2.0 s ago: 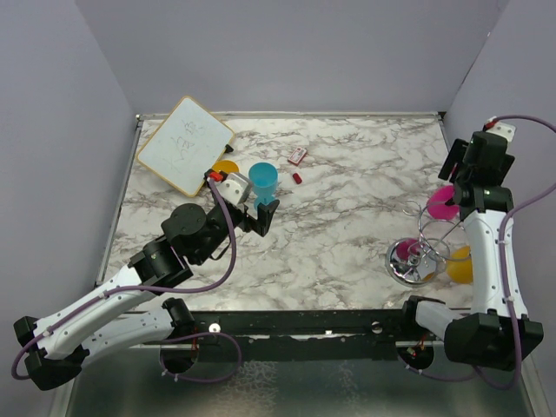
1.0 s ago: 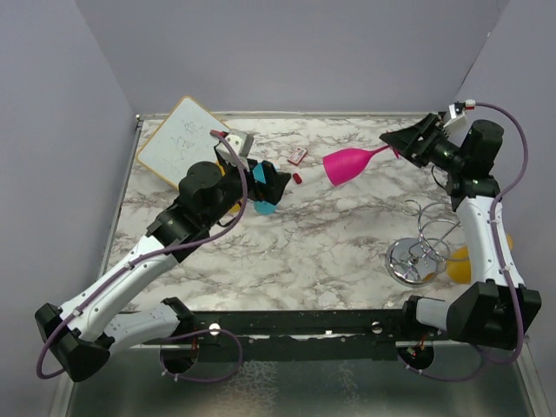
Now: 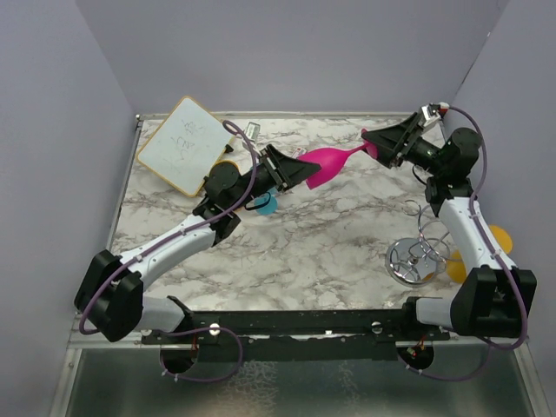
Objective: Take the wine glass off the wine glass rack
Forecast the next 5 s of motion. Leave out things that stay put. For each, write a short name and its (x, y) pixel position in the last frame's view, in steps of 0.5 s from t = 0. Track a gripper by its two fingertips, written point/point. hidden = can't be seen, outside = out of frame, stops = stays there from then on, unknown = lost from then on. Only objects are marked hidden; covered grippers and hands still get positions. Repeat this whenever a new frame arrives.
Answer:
pink wine glass: (331, 163) (325, 169) (286, 190) (237, 214) (218, 223) stops
robot's left gripper: (318, 166)/(319, 164) (315, 172)/(315, 172) (282, 197)/(282, 197) (234, 232)/(234, 232) (226, 224)/(226, 225) (230, 225)/(230, 226) (221, 214)/(240, 219) (214, 186)/(244, 194) (247, 155)/(274, 170) (270, 174)/(297, 197) (272, 185)/(301, 213)
robot's right gripper: (363, 135)/(362, 146) (361, 140)/(363, 151) (374, 123)/(394, 125) (370, 136)/(390, 137) (362, 142)/(389, 137) (364, 144)/(394, 136) (366, 144)/(397, 135) (369, 153)/(402, 143) (392, 146)/(432, 140) (429, 150)/(473, 153) (477, 156)/(518, 173)

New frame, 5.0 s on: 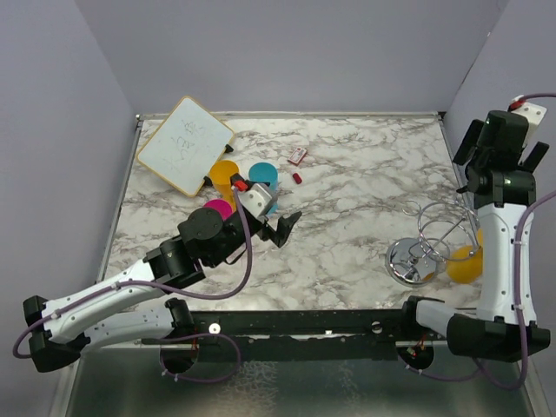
orange wine glass: (471, 261) (471, 261) (471, 261) (471, 261) (471, 261) (471, 261) (471, 261) (471, 261) (477, 260) (479, 261) (483, 264)
robot's left gripper: (272, 184)/(301, 212) (268, 191)/(299, 220) (296, 196)/(324, 226) (314, 190)/(340, 222) (320, 188)/(345, 220) stops
robot's right gripper: (475, 155)/(516, 172) (501, 185)/(536, 216) (495, 204)/(524, 237) (497, 216)/(521, 252) (494, 223)/(517, 259) (491, 223)/(513, 258) (491, 223)/(511, 254) (493, 225)/(511, 254) (496, 224)/(514, 253) (501, 225)/(519, 254) (507, 231)/(525, 261)

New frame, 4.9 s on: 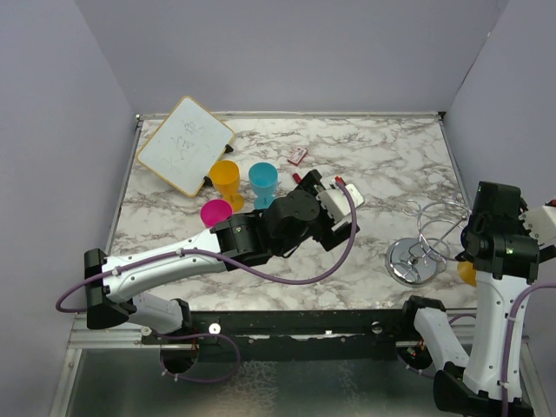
orange wine glass: (482, 264) (486, 265) (494, 264) (503, 252) (504, 226) (493, 192) (453, 162) (404, 146) (354, 153) (339, 154) (336, 155)
robot's left gripper: (323, 190)/(347, 223) (323, 190)/(347, 222) (325, 188)/(349, 220) (325, 189)/(350, 221) (325, 189)/(350, 221) (323, 190)/(348, 221) (300, 176)/(329, 199) (282, 164)/(312, 177) (296, 167)/(313, 163) (313, 158)/(318, 151) (317, 157)/(317, 154)
robot's right gripper: (505, 230)/(523, 260) (510, 232)/(528, 262) (515, 232)/(533, 262) (527, 221)/(548, 251) (528, 195)/(550, 223) (510, 166)/(532, 189) (478, 131)/(500, 151) (427, 113)/(443, 133) (377, 127)/(386, 146) (370, 121)/(374, 142) (368, 124)/(371, 145)

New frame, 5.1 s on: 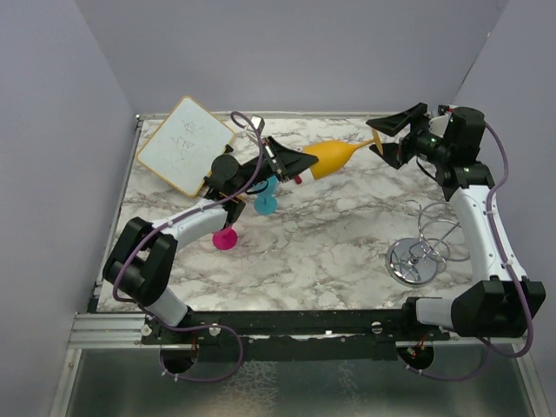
orange wine glass: (336, 156) (332, 167) (315, 189) (303, 213) (279, 213) (267, 217) (259, 221) (257, 222) (261, 222) stops
robot's left gripper: (317, 157)/(317, 156) (311, 168)/(311, 168) (297, 194)/(297, 194) (299, 224)/(299, 224) (283, 223)/(283, 223) (278, 227)/(278, 227) (267, 235)/(268, 235) (267, 233)/(268, 233) (266, 232)/(269, 234) (261, 219)/(283, 231) (263, 178)/(295, 194)
robot's right gripper: (369, 124)/(371, 146) (371, 129)/(382, 149) (389, 136)/(419, 140) (395, 146)/(434, 142) (394, 148)/(433, 144) (398, 147)/(439, 143) (400, 149)/(442, 144) (406, 150)/(448, 146) (407, 152)/(450, 148) (404, 159)/(447, 153) (386, 169)/(426, 154)

